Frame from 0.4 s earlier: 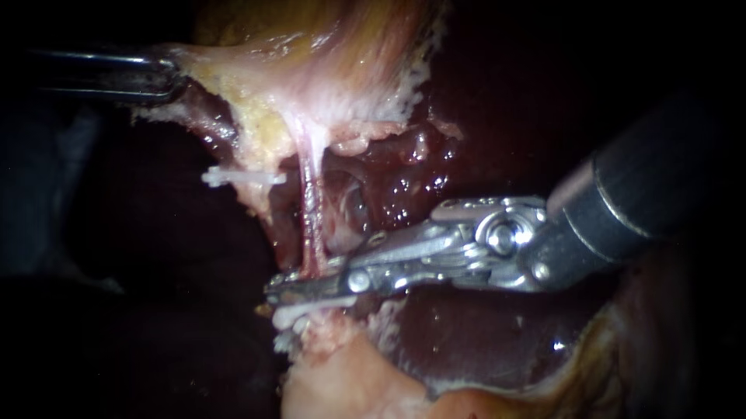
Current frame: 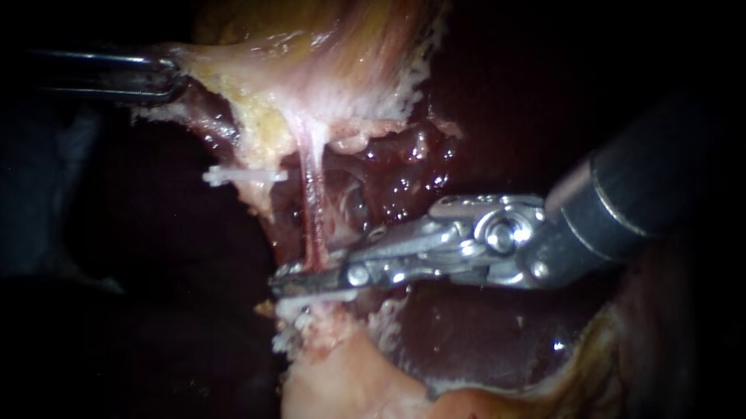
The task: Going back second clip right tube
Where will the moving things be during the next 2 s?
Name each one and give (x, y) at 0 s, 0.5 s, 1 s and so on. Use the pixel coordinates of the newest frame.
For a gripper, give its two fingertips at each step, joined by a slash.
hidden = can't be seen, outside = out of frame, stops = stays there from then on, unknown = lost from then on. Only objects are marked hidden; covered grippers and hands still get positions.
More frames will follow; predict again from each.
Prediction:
white surgical clip: (312, 277) (316, 264) (320, 264) (324, 263) (326, 263)
left gripper: (196, 68)/(191, 88) (196, 68)/(191, 88) (205, 73)/(200, 94) (214, 79)/(208, 99) (219, 83)/(213, 102)
right gripper: (273, 277)/(273, 289) (287, 250)/(267, 306) (346, 232)/(333, 294) (405, 214)/(400, 283) (441, 204)/(439, 276)

